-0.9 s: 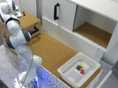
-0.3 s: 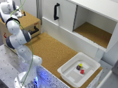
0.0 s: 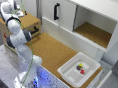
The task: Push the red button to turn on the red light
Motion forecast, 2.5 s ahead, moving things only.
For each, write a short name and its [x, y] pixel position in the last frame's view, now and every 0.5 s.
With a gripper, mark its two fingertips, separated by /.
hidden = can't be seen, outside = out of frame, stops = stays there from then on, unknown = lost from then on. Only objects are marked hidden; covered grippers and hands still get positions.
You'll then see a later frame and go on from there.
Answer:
gripper: [18, 18]/[11, 20] [16, 18]/[9, 19] [14, 16]/[7, 18] [11, 15]/[4, 17] [10, 15]/[3, 17] [9, 16]/[5, 17]

